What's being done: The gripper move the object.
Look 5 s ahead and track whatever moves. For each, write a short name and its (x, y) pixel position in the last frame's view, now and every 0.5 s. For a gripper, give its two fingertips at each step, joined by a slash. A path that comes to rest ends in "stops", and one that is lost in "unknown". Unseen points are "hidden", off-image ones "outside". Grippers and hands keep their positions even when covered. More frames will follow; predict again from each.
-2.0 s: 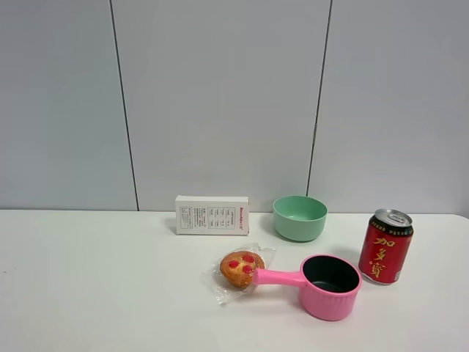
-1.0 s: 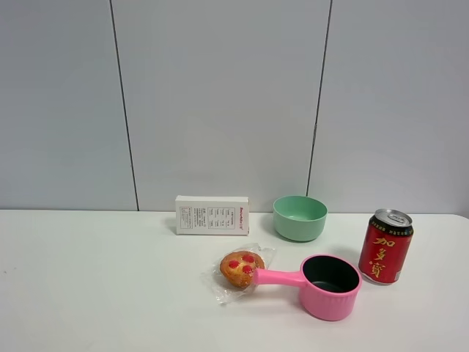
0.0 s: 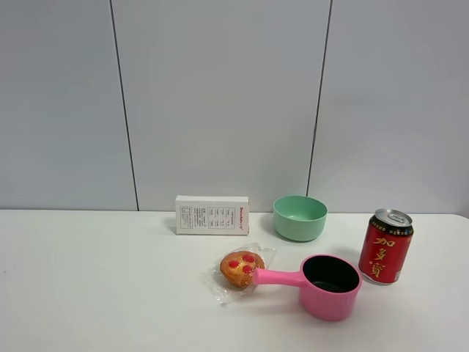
black robot gripper: outside (355, 137)/(422, 139) (304, 244)/(363, 223) (299, 279)/(325, 260) (296, 295)/(309, 275) (285, 305)/(296, 283) (282, 309)/(293, 285) (278, 313)/(291, 287) (278, 309)/(287, 289) (279, 305)/(284, 291) (281, 305)/(284, 296)

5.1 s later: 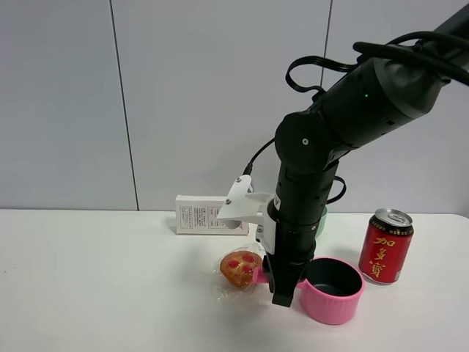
pink toy saucepan: (320, 289) (302, 251) (285, 213) (247, 195) (204, 204) (175, 223) (170, 247) (176, 261) (172, 269) (162, 276) (162, 276)
black robot gripper: (281, 305)/(284, 296) (268, 255)/(271, 247) (254, 204)/(258, 198) (218, 187)/(221, 181) (178, 206)/(176, 200) (155, 234)/(151, 228) (154, 262)/(149, 255) (156, 279)/(151, 272) (153, 288)/(146, 275) (154, 289)/(140, 273) (154, 231)/(137, 220)

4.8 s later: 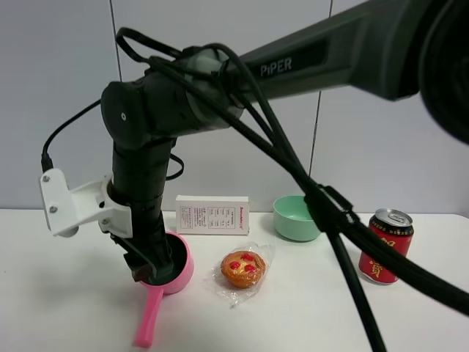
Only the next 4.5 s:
black robot gripper: (155, 282)/(136, 271) (151, 156)/(137, 143) (205, 41)/(195, 30) (352, 35)/(400, 15) outside outside outside outside outside outside

